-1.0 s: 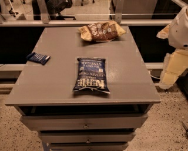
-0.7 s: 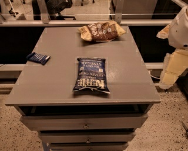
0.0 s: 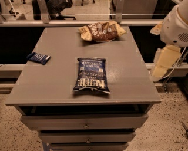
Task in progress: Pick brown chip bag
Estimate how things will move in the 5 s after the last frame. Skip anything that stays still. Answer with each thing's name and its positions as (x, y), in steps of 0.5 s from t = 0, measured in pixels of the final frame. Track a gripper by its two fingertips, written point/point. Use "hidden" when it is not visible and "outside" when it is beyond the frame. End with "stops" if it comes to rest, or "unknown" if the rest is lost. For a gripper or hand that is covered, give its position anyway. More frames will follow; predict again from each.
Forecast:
brown chip bag: (102, 32) (102, 32) (102, 32) (102, 32) (102, 32) (102, 32) (102, 32) (101, 32) (101, 32) (102, 30) (99, 25)
robot gripper: (155, 81)/(152, 75) (138, 66)/(136, 62) (127, 50)/(125, 47) (122, 48)/(121, 44) (111, 41)/(110, 38) (103, 35)/(104, 32) (100, 34)/(102, 29) (101, 34)/(103, 28) (101, 35)/(103, 27) (106, 30)/(107, 24) (106, 22)/(107, 17)

